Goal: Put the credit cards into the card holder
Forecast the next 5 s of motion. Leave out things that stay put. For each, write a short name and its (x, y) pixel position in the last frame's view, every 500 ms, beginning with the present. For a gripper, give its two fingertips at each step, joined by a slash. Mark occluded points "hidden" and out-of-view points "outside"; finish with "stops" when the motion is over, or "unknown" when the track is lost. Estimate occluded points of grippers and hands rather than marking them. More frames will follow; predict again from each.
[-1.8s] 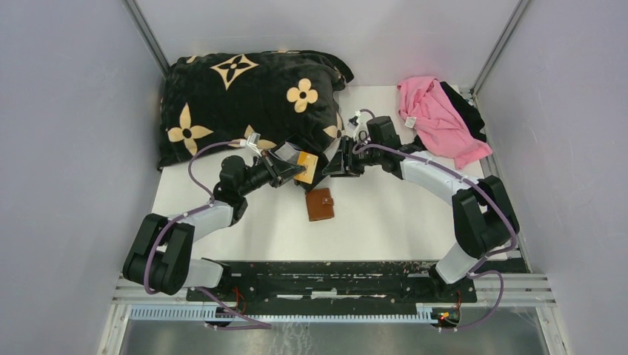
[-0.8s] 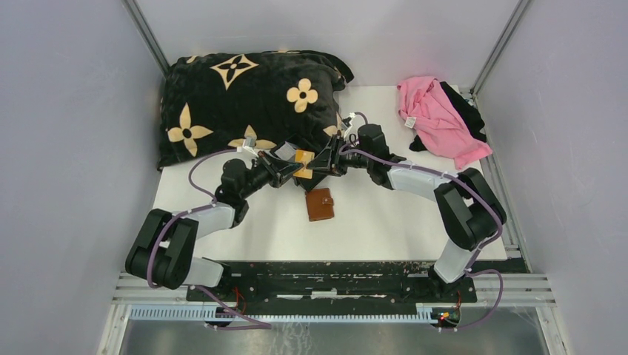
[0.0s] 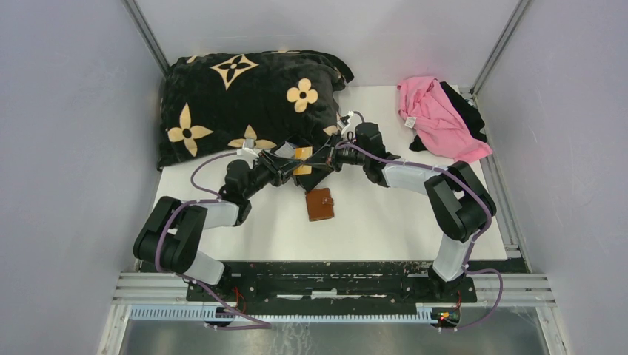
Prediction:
orange credit card: (303, 161) (306, 174) (313, 188) (321, 201) (329, 202) (335, 201) (338, 201) (335, 196) stops
robot's left gripper: (302, 163)/(303, 161) (294, 174)/(298, 170) (291, 201)/(296, 199) (294, 209)/(300, 208) (299, 207)/(305, 205) (301, 206)/(307, 204) stops
robot's right gripper: (305, 163)/(305, 163) (308, 175)/(308, 175) (320, 201)/(320, 201) (322, 202)/(322, 202) (329, 199)/(329, 199) (335, 196)/(335, 196) (340, 198)/(340, 198) (337, 197)/(337, 197) stops

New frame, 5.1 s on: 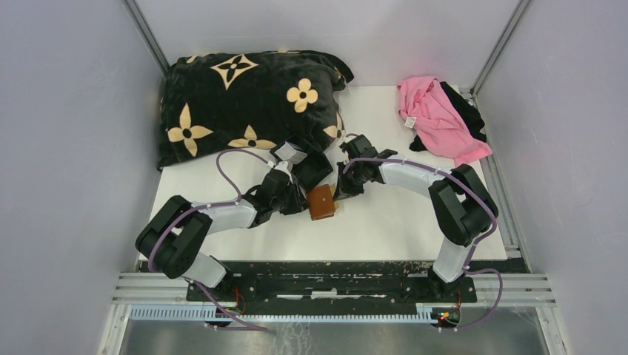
orange credit card: (333, 197) (333, 197) (333, 197) (333, 198) (333, 198) (333, 197) (333, 197) (332, 194) (330, 191) (321, 193) (317, 198)
robot's left gripper: (304, 205)/(309, 204) (298, 208)/(303, 207) (301, 206)/(306, 205) (304, 205)/(309, 204) (303, 205)/(308, 205) (302, 207)/(307, 206) (306, 205)/(310, 205) (306, 205)/(311, 205) (307, 206)/(311, 205) (306, 210)/(310, 209) (303, 218)/(307, 217)
robot's right gripper: (335, 198)/(335, 198) (335, 198)/(335, 198) (336, 198)/(336, 198) (337, 198)/(337, 198) (337, 199)/(337, 199) (337, 198)/(337, 198) (337, 198)/(337, 198) (335, 195)/(335, 195) (331, 191)/(331, 191) (319, 196)/(319, 196) (314, 204)/(314, 204)

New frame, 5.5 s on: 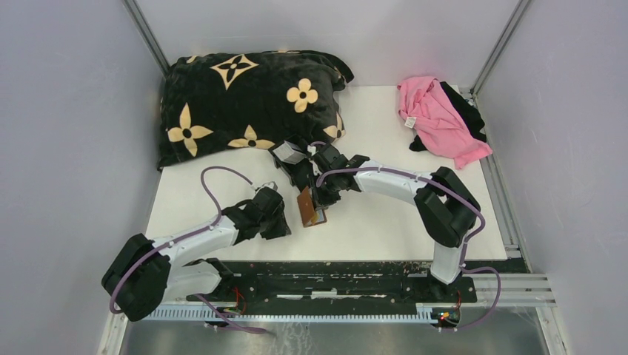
brown leather card holder: (312, 207) (312, 207) (312, 206) (315, 205) (329, 205) (323, 206) (309, 213) stops
robot's left gripper: (284, 232)/(289, 231) (278, 233)/(284, 232) (282, 221)/(287, 219) (301, 209)/(304, 207) (321, 205)/(323, 205) (313, 212)/(317, 211) (283, 223)/(288, 222) (287, 208)/(293, 207) (287, 220)/(292, 219) (287, 215)/(292, 214) (292, 211)/(296, 210)

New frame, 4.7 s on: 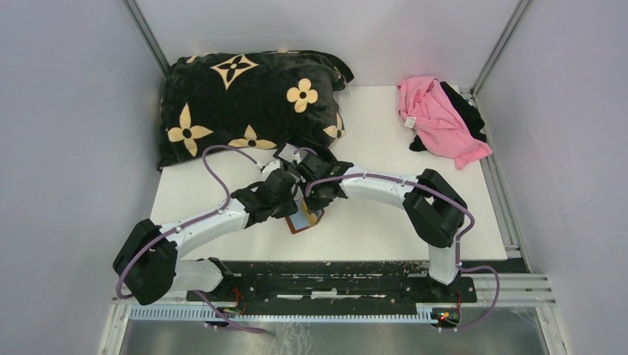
robot's left gripper: (291, 208)/(296, 206) (292, 213)/(297, 212) (293, 211)/(297, 210) (293, 211)/(297, 210) (293, 211)/(297, 210) (293, 211)/(296, 210) (293, 211)/(296, 210) (293, 211)/(296, 210) (292, 211)/(296, 210) (292, 211)/(297, 209) (279, 221)/(284, 219)
robot's right gripper: (310, 211)/(310, 211) (309, 211)/(309, 211) (315, 207)/(315, 207) (317, 202)/(317, 202) (316, 200)/(316, 200) (314, 201)/(314, 201) (317, 199)/(317, 199) (315, 199)/(315, 199) (315, 203)/(315, 203) stops

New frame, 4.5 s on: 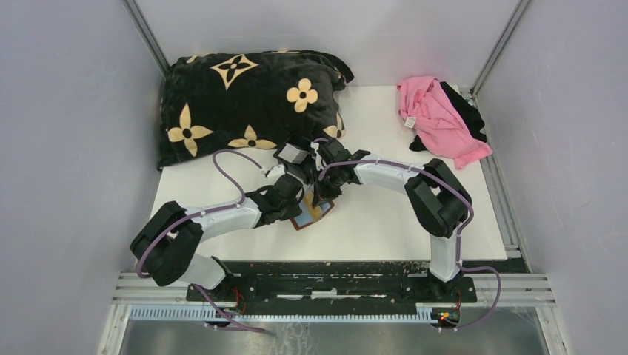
orange credit card: (313, 206) (311, 208) (310, 208) (313, 208) (314, 207) (314, 207) (315, 206) (316, 206) (320, 205) (324, 205) (327, 204)
brown leather card holder: (312, 211) (309, 213) (308, 214) (312, 212) (314, 211) (314, 209) (315, 208) (316, 207) (321, 206) (325, 204) (327, 203)
robot's left gripper: (292, 211)/(297, 209) (278, 222)/(283, 220) (277, 221)/(281, 220) (280, 218)/(284, 217) (281, 216)/(284, 215) (284, 212)/(286, 212) (286, 211)/(287, 210) (287, 210)/(288, 209) (292, 208)/(294, 207) (297, 207)/(298, 207) (302, 206)/(303, 206)
robot's right gripper: (314, 204)/(314, 204) (312, 206)/(312, 206) (312, 207)/(312, 207) (313, 208)/(318, 207) (313, 207)/(320, 205) (311, 208)/(321, 206) (308, 208)/(322, 205) (308, 208)/(322, 205) (314, 206)/(328, 204) (317, 204)/(332, 203) (320, 201)/(336, 201)

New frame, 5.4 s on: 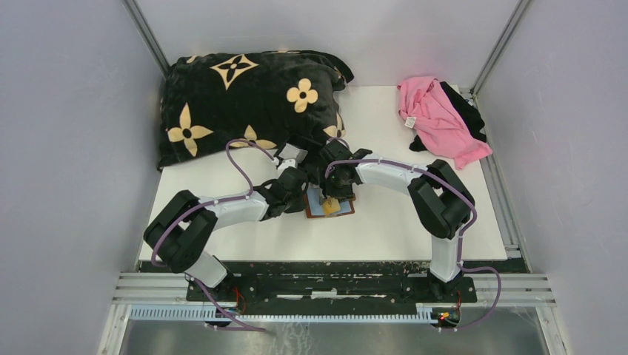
orange credit card: (330, 203) (330, 203) (331, 202) (330, 200) (330, 199) (333, 199) (336, 200) (338, 200) (341, 200) stops
brown leather card holder: (329, 202) (330, 202) (331, 201) (331, 201) (332, 201) (335, 201) (338, 200) (340, 200) (343, 200) stops
robot's left gripper: (303, 206)/(303, 206) (304, 205)/(304, 205) (306, 205)/(306, 205) (307, 205)/(307, 205) (307, 205)/(307, 205) (310, 205)/(310, 205) (312, 205)/(312, 205) (316, 206)/(316, 206) (318, 207)/(318, 207) (322, 210)/(322, 210) (322, 210)/(322, 210)
robot's right gripper: (322, 202)/(336, 201) (321, 201)/(336, 201) (324, 198)/(338, 201) (325, 197)/(336, 201) (325, 196)/(335, 200) (331, 194)/(340, 199) (333, 194)/(342, 198) (338, 193)/(347, 198) (337, 191)/(349, 197) (344, 194)/(352, 198) (347, 195)/(353, 199)

